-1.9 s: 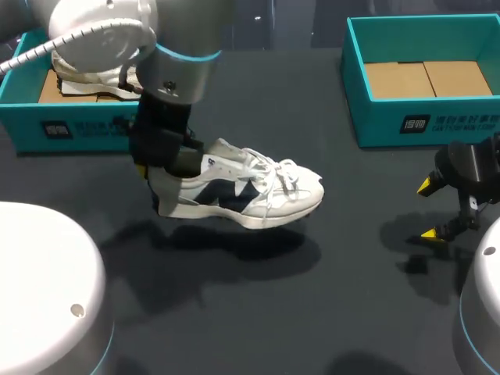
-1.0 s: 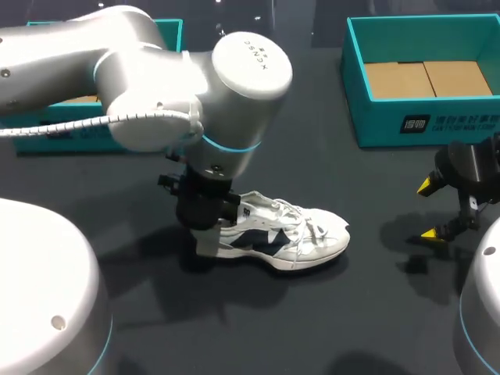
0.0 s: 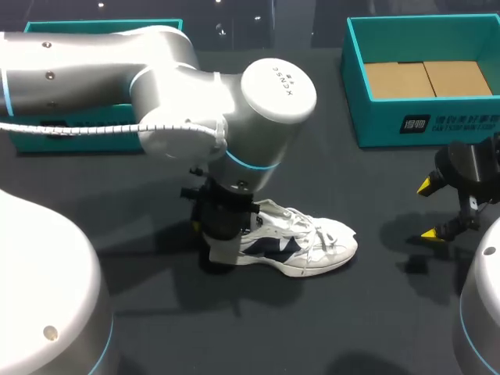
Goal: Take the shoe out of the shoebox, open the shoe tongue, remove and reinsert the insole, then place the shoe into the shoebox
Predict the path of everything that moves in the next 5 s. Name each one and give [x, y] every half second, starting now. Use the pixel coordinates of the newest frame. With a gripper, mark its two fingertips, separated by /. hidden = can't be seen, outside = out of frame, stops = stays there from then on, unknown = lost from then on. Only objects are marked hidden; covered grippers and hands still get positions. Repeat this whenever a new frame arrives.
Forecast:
robot's left gripper: [214, 229]/[199, 226] [212, 209]/[166, 209] [191, 187]/[146, 204] [178, 184]/[140, 212] [159, 182]/[133, 218] [156, 202]/[141, 241] [154, 208]/[141, 246] [160, 208]/[150, 244] [177, 210]/[169, 246] [187, 216]/[181, 251] [205, 216]/[200, 251]

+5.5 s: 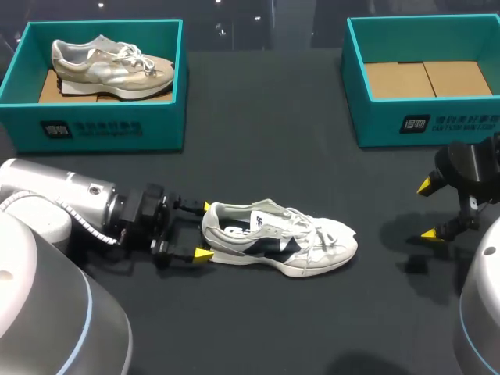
robot's left gripper: [218, 220]/[212, 255] [232, 220]/[226, 255] [240, 223]/[234, 257] stops
robot's right gripper: [425, 239]/[421, 200] [425, 239]/[421, 200] [425, 239]/[421, 200] [425, 239]/[421, 200] [425, 239]/[421, 200] [415, 234]/[417, 197] [344, 224]/[370, 193] [326, 222]/[362, 195] [283, 227]/[332, 213] [251, 221]/[300, 207] [236, 224]/[284, 215]

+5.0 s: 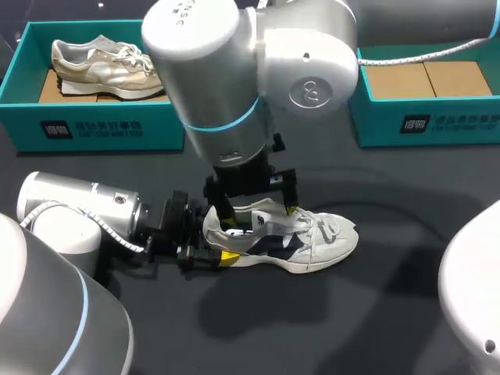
robot's right gripper: [236, 224]/[284, 215] [238, 223]/[283, 213] [237, 227]/[279, 215] [243, 234]/[283, 220] [255, 232]/[279, 223] [275, 221]/[276, 221] [280, 219]/[281, 219] [301, 210]/[302, 210] [327, 213]/[329, 213] [334, 218]/[342, 217] [318, 205]/[353, 199]

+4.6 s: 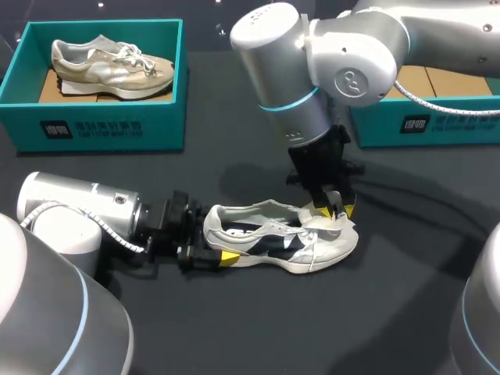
robot's right gripper: [332, 217]/[346, 216] [312, 201]/[348, 192] [275, 190]/[298, 175] [256, 195]/[256, 194] [237, 212]/[237, 211] [237, 218]/[237, 218] [243, 222]/[243, 221] [247, 226]/[247, 225] [257, 230]/[257, 229] [262, 241]/[265, 228] [264, 243]/[266, 236]

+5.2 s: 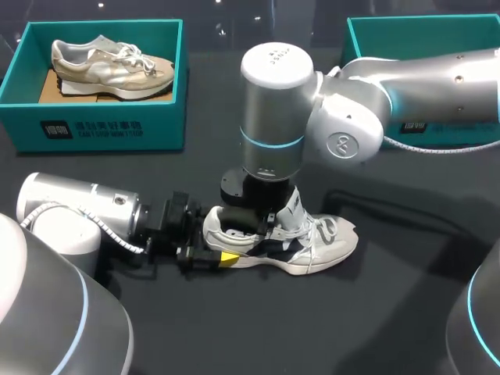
black insole with white logo: [280, 241] [280, 239] [281, 236] [282, 233] [275, 230] [266, 227] [258, 224] [251, 221] [249, 219] [234, 215] [224, 208]
robot's right gripper: [266, 244]/[266, 242] [268, 246]/[268, 244] [276, 238]/[276, 236] [284, 232]/[284, 230] [270, 226]/[269, 224] [249, 224]/[248, 222] [242, 226]/[238, 208] [239, 222]/[236, 209] [232, 223]/[230, 215] [218, 217]/[217, 215] [215, 214]/[215, 212]

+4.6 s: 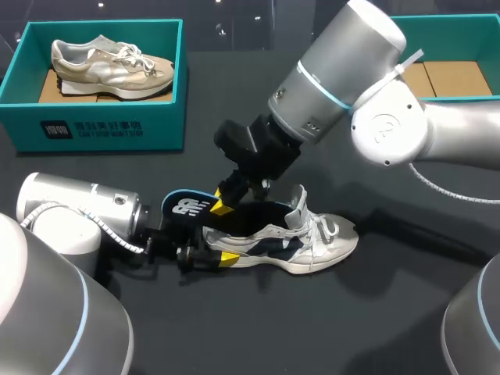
black insole with white logo: [230, 214] [222, 206] [227, 168] [243, 152] [270, 141] [289, 149] [302, 165] [315, 180] [323, 190] stops
robot's left gripper: [240, 226]/[238, 258] [240, 226]/[238, 258] [240, 226]/[238, 258] [240, 226]/[238, 258] [240, 226]/[238, 258] [240, 226]/[238, 258] [240, 226]/[238, 258] [240, 226]/[238, 258] [234, 227]/[233, 261] [222, 227]/[222, 264] [212, 218]/[214, 254]
robot's right gripper: [214, 215]/[214, 214] [209, 208]/[209, 207] [206, 162]/[205, 160] [220, 145]/[219, 144] [255, 138]/[254, 137] [290, 136]/[290, 135] [307, 160]/[307, 159] [313, 176]/[313, 175] stops

